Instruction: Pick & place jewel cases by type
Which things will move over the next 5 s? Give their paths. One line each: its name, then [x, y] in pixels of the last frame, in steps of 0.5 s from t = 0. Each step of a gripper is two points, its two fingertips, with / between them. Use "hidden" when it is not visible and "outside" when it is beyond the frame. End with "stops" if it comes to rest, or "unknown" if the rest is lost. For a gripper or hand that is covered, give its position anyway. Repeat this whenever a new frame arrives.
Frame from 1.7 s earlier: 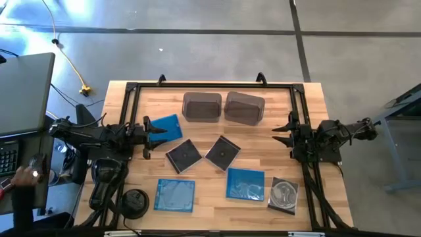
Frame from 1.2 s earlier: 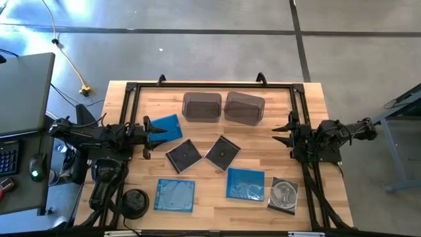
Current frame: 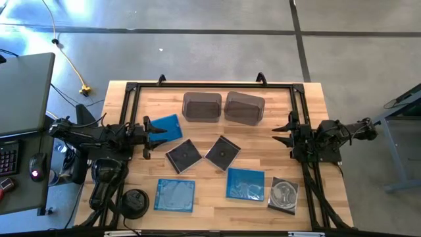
robot's left gripper: [168, 133]/[168, 140] [168, 132]/[168, 140] [167, 130]/[167, 138] [167, 132]/[166, 140] [165, 127]/[166, 133] [171, 126]/[174, 131] [176, 136]/[178, 141] [172, 136]/[175, 140] [169, 142]/[171, 144] [176, 147]/[178, 150] [174, 145]/[178, 150]
robot's right gripper: [272, 138]/[272, 132] [272, 137]/[272, 132] [272, 138]/[272, 132] [272, 131]/[273, 125] [276, 125]/[277, 119] [257, 132]/[258, 126] [222, 149]/[222, 143] [199, 163]/[198, 158] [196, 175]/[195, 169] [196, 170]/[197, 165] [193, 172]/[193, 166]

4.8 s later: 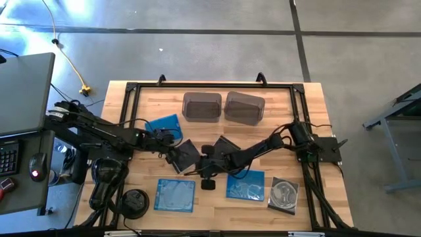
black CD jewel case: [184, 157] [185, 156] [187, 156] [187, 157] [190, 158] [192, 153] [193, 147] [195, 143] [196, 140] [199, 137] [200, 131]
black CD jewel case: [223, 153] [223, 153] [224, 153] [226, 152] [228, 151] [229, 149] stops
robot's left gripper: [174, 143]/[178, 149] [175, 145]/[179, 150] [179, 147]/[183, 152] [180, 152]/[184, 157] [181, 153]/[185, 158] [185, 147]/[189, 153] [190, 145]/[193, 152] [187, 135]/[191, 141] [189, 134]/[193, 139] [196, 130]/[199, 137] [202, 124]/[204, 131]
robot's right gripper: [194, 171]/[194, 166] [196, 173]/[197, 168] [199, 170]/[200, 162] [202, 166]/[204, 159] [204, 163]/[206, 156] [204, 162]/[207, 155] [202, 156]/[205, 149] [202, 153]/[205, 146] [202, 153]/[205, 146] [201, 151]/[205, 144] [202, 137]/[207, 131]

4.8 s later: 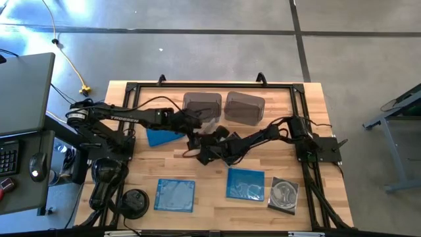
black CD jewel case: [201, 134] [200, 126] [199, 129] [198, 132] [198, 140] [199, 154] [200, 157] stops
robot's left gripper: [202, 128]/[204, 135] [200, 119]/[202, 126] [195, 118]/[199, 124] [180, 134]/[185, 138] [192, 133]/[194, 139] [189, 157]/[190, 164] [190, 162]/[188, 170] [190, 159]/[187, 167] [191, 164]/[189, 170] [191, 161]/[190, 167] [193, 162]/[192, 171]
robot's right gripper: [202, 142]/[207, 136] [201, 137]/[206, 131] [201, 137]/[206, 131] [201, 137]/[206, 130] [199, 149]/[202, 142] [208, 149]/[209, 141] [216, 164]/[216, 156] [217, 162]/[216, 153] [215, 147]/[214, 139] [215, 143]/[212, 136] [221, 144]/[216, 138]

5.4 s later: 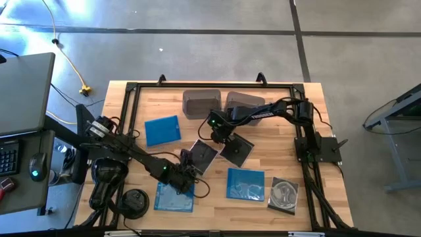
black CD jewel case: [201, 157] [203, 154] [204, 153] [205, 152] [205, 152] [206, 151] [206, 149] [206, 153] [203, 176] stops
robot's left gripper: [195, 160]/[193, 168] [197, 151]/[195, 159] [203, 151]/[200, 159] [203, 146]/[199, 154] [204, 145]/[201, 153] [210, 140]/[208, 146] [213, 138]/[211, 142] [216, 140]/[214, 145] [212, 145]/[210, 150] [182, 153]/[182, 162] [182, 160]/[181, 167]
robot's right gripper: [220, 146]/[215, 140] [219, 151]/[214, 146] [219, 152]/[214, 146] [219, 153]/[213, 147] [217, 154]/[212, 148] [217, 154]/[211, 148] [214, 157]/[208, 152] [212, 158]/[206, 152] [212, 157]/[206, 151] [214, 157]/[208, 151] [220, 168]/[217, 160]

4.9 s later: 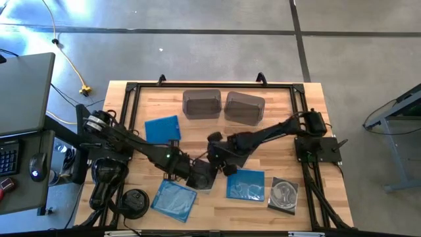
black CD jewel case: [203, 176] [203, 175] [203, 176] [203, 177] [204, 178] [206, 179] [210, 181] [214, 180] [216, 179] [216, 173] [216, 158]
robot's left gripper: [177, 154]/[177, 162] [191, 170]/[190, 178] [190, 171]/[193, 177] [193, 173]/[198, 177] [195, 175]/[199, 178] [197, 175]/[201, 179] [201, 175]/[205, 179] [204, 174]/[207, 179] [207, 173]/[211, 178] [208, 167]/[212, 172] [210, 151]/[213, 155]
robot's right gripper: [216, 163]/[212, 155] [222, 180]/[220, 171] [219, 177]/[217, 169] [219, 180]/[215, 174] [219, 187]/[215, 181] [218, 183]/[214, 177] [220, 183]/[216, 178] [224, 180]/[220, 176] [223, 183]/[220, 178] [222, 180]/[219, 175] [223, 163]/[220, 158]

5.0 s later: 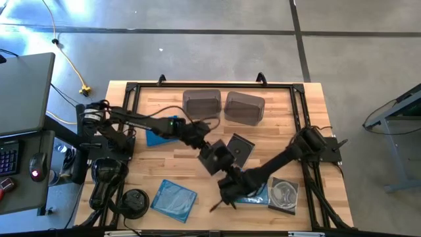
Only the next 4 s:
black CD jewel case: [216, 157] [214, 127] [199, 103] [200, 106] stops
robot's left gripper: [210, 149]/[214, 154] [208, 120]/[212, 124] [195, 97]/[199, 100] [195, 100]/[200, 103] [200, 93]/[204, 97] [203, 88]/[207, 93] [199, 98]/[201, 104] [199, 123]/[200, 132] [213, 137]/[216, 142]
robot's right gripper: [223, 161]/[220, 156] [221, 132]/[218, 126] [209, 110]/[207, 103] [208, 114]/[206, 106] [211, 113]/[210, 105] [215, 107]/[214, 99] [227, 130]/[226, 121] [254, 153]/[254, 144] [258, 158]/[258, 150]

